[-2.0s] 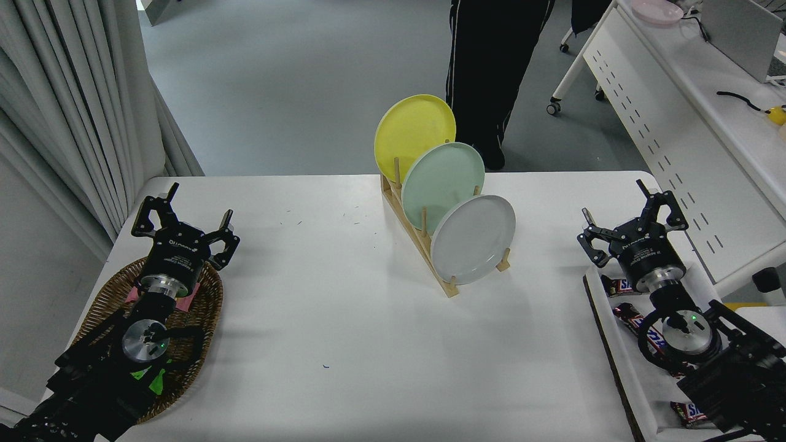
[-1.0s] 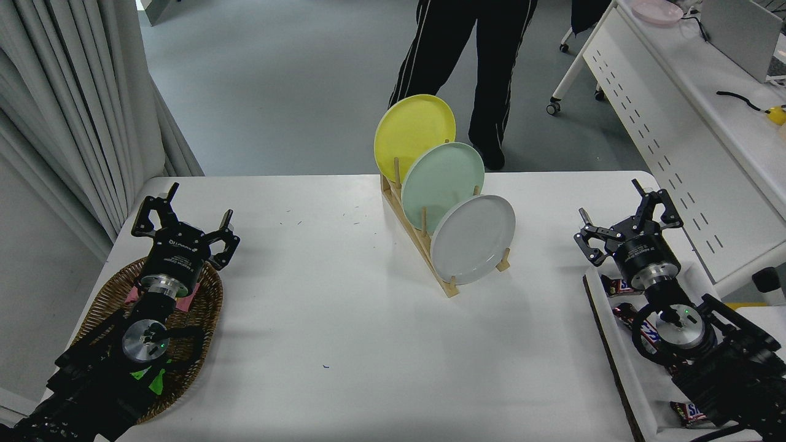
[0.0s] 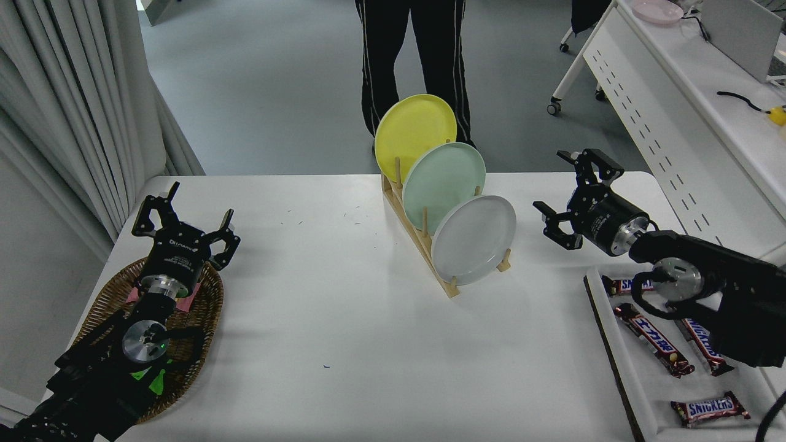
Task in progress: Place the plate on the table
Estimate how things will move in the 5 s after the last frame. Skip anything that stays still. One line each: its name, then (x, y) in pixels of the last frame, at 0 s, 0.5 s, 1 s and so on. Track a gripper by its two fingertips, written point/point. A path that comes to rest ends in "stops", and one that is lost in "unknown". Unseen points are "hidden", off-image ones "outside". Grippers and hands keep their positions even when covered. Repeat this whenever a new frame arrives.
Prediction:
light gray plate: (473, 238) (473, 238) (473, 238) (473, 238) (473, 238) (473, 238) (472, 238) (470, 239) (468, 240) (471, 236) (480, 221)
robot's right gripper: (566, 151)/(542, 196) (544, 142)/(532, 193) (515, 163)/(513, 215) (498, 162)/(503, 213) (489, 161)/(490, 203) (477, 171)/(478, 209) (464, 181)/(465, 199) (465, 180)/(466, 192) (469, 188)/(469, 188) (474, 193)/(474, 193) (499, 164)/(499, 164)

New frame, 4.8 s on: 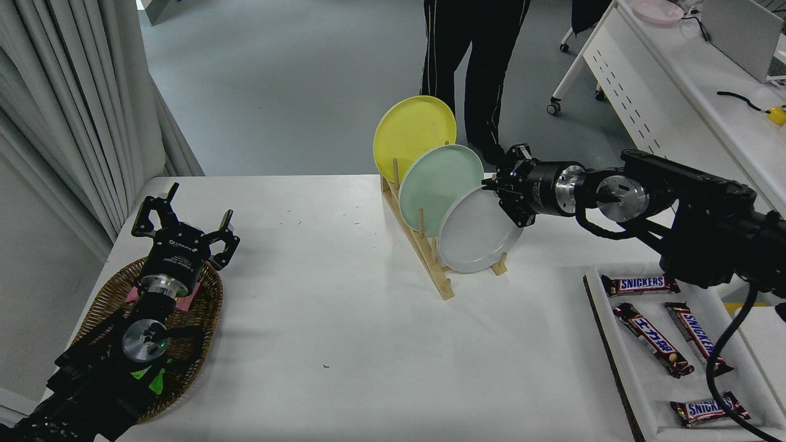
light gray plate: (480, 228) (480, 208) (447, 207) (417, 254) (410, 306) (402, 338) (388, 347) (387, 356) (387, 368) (389, 373) (391, 373)
robot's right gripper: (491, 175)/(491, 175) (503, 150)/(503, 150) (473, 146)/(473, 146) (451, 207)/(451, 207) (454, 271)/(454, 271) (446, 306)/(446, 306) (433, 319)/(433, 319) (433, 329)/(433, 329) (432, 342)/(432, 342) (435, 346)/(435, 346) (443, 342)/(431, 351)

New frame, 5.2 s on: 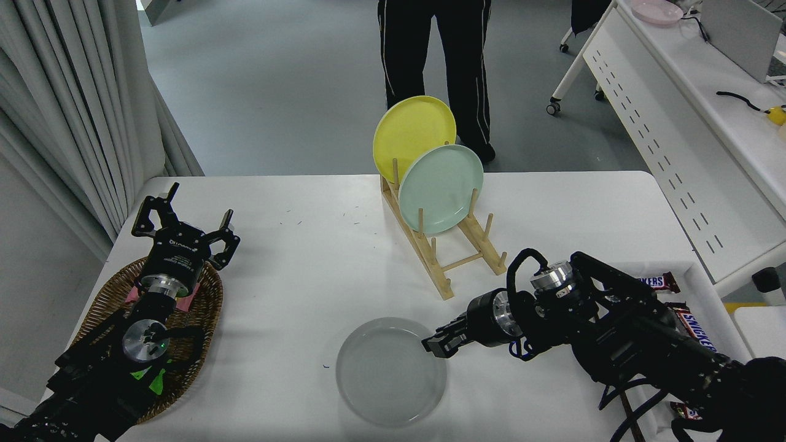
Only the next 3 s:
robot's right gripper: (457, 332)/(425, 356) (445, 320)/(414, 346) (406, 260)/(377, 294) (429, 158)/(397, 203) (543, 109)/(497, 147) (591, 151)/(543, 180) (614, 178)/(565, 200)

